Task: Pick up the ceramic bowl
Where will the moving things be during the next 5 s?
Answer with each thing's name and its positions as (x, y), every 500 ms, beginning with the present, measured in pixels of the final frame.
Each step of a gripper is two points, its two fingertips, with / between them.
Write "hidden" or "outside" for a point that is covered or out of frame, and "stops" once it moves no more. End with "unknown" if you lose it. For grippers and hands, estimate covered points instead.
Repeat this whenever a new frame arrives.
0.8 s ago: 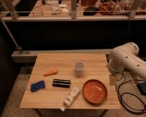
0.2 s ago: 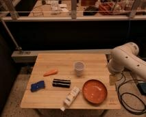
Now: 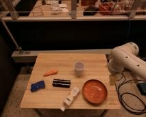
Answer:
robot's right gripper: (112, 85)/(108, 68) (112, 85)/(108, 68) (113, 89)/(106, 72) (112, 90)/(104, 73) (111, 92)/(102, 75) (111, 93)/(101, 77) (111, 95)/(100, 79) (110, 96)/(98, 81) (109, 97)/(97, 83) (108, 99)/(96, 85) (108, 101)/(96, 87)

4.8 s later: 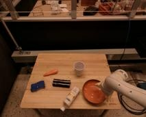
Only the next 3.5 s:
orange ceramic bowl: (95, 92) (95, 92) (95, 91) (94, 90) (93, 88) (94, 86) (94, 85) (95, 84)
robot's right gripper: (108, 101)/(96, 86) (107, 102)/(96, 88) (106, 103)/(95, 90) (103, 100)/(98, 94) (102, 97)/(101, 95) (104, 96)/(102, 94) (105, 94)/(103, 92) (105, 93)/(104, 91)

